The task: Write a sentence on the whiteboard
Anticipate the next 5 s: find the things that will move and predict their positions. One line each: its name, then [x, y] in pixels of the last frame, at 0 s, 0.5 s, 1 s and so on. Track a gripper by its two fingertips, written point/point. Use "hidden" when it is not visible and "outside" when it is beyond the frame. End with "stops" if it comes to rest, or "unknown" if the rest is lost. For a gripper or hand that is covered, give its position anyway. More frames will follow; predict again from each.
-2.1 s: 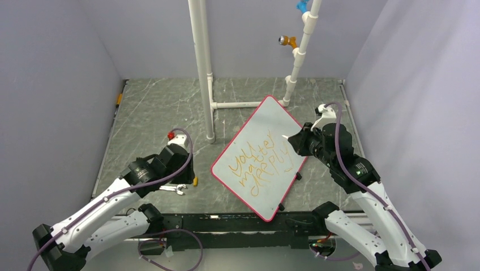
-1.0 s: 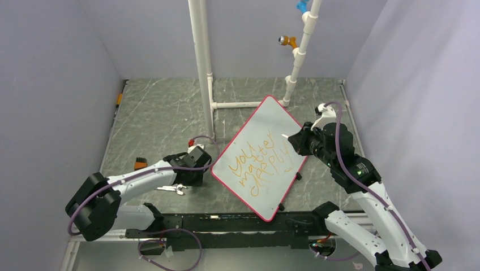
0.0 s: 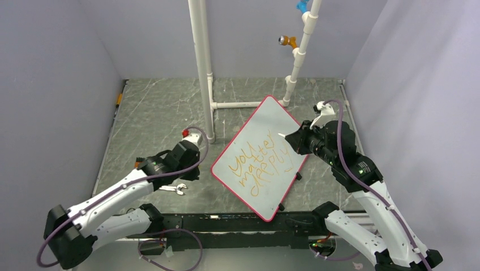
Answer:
orange marker cap: hidden hidden [205, 148] [218, 147] [228, 147] [228, 147] [228, 147] [228, 147] [227, 147] [227, 148] [225, 152]
white marker pen: [290, 138] [280, 138] [264, 142] [258, 145] [251, 147] [247, 147] [247, 144] [246, 144] [245, 144] [243, 146] [239, 147]
robot's left gripper: [198, 173]/[198, 173] [188, 159]/[188, 159] [205, 151]/[205, 151] [225, 150]/[225, 150] [226, 149]/[226, 149] [226, 150]/[226, 150] [227, 150]/[227, 150] [226, 149]/[226, 149] [226, 149]/[226, 149] [226, 151]/[226, 151] [224, 154]/[224, 154]
robot's right gripper: [287, 136]/[289, 136] [277, 136]/[279, 136] [264, 141]/[265, 140] [258, 145]/[258, 144] [249, 149]/[249, 147] [247, 146]/[247, 145] [247, 144]/[248, 142] [246, 144]/[246, 143] [245, 143]/[246, 142] [241, 145]/[242, 144] [233, 149]/[234, 148]

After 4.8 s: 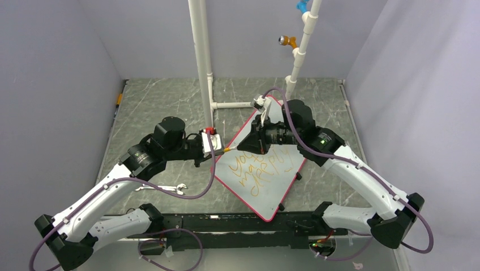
orange marker cap: [226, 150] [224, 153] [220, 151] [215, 148] [211, 150] [209, 155] hidden hidden hidden [201, 119] hidden
white marker pen: [241, 147] [237, 148] [233, 146] [228, 143] [224, 145] [221, 149] [217, 149] [215, 147] [203, 137] [197, 130] hidden
robot's left gripper: [225, 152]/[225, 152] [222, 155]/[222, 155] [218, 153]/[218, 153] [213, 150]/[213, 150] [209, 153]/[209, 153] [211, 158]/[211, 158] [214, 152]/[215, 156] [215, 150]/[215, 151] [210, 140]/[210, 142] [189, 151]/[190, 151] [183, 166]/[184, 166]
robot's right gripper: [237, 147]/[238, 146] [231, 151]/[232, 149] [227, 148]/[227, 147] [220, 144]/[221, 143] [213, 147]/[214, 146] [211, 150]/[212, 149] [207, 150]/[208, 149] [208, 146]/[209, 145] [212, 146]/[228, 130] [238, 138]/[258, 127] [243, 145]/[264, 135]

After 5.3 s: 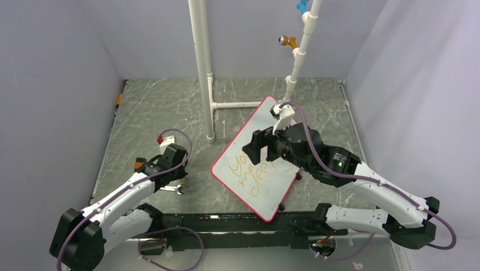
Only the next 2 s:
orange marker cap: [181, 180] [185, 181] [196, 178] stops
robot's left gripper: [180, 172]/[182, 171] [177, 176]/[183, 174] [170, 155]/[191, 150] [158, 126]/[182, 127] [155, 126]/[180, 129]
robot's right gripper: [244, 147]/[264, 137] [244, 148]/[265, 138] [248, 145]/[271, 136] [258, 141]/[282, 134] [270, 156]/[293, 152]

